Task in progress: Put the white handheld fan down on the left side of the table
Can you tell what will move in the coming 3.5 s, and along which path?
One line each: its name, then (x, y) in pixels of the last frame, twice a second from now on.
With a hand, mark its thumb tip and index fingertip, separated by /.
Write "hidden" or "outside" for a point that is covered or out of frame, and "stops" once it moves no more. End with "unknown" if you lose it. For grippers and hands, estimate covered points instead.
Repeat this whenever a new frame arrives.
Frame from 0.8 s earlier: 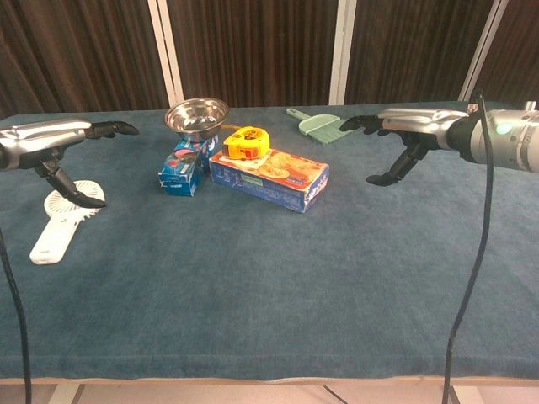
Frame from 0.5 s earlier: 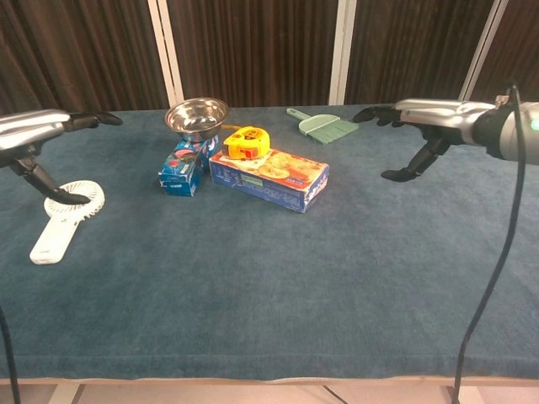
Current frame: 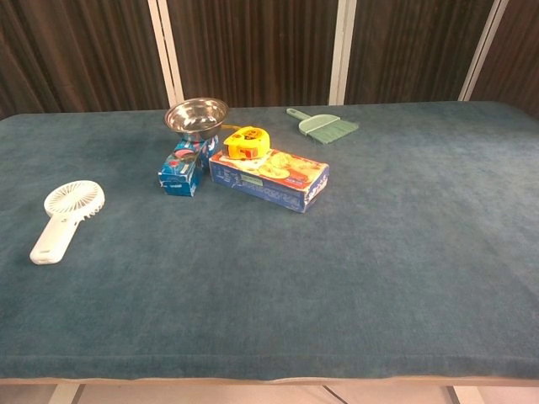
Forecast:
left robot hand: outside (35, 210)/(57, 206) (43, 220)/(61, 215) (44, 224)/(62, 219) (46, 226)/(64, 220) (48, 228)/(66, 221) (49, 229)/(67, 221) outside

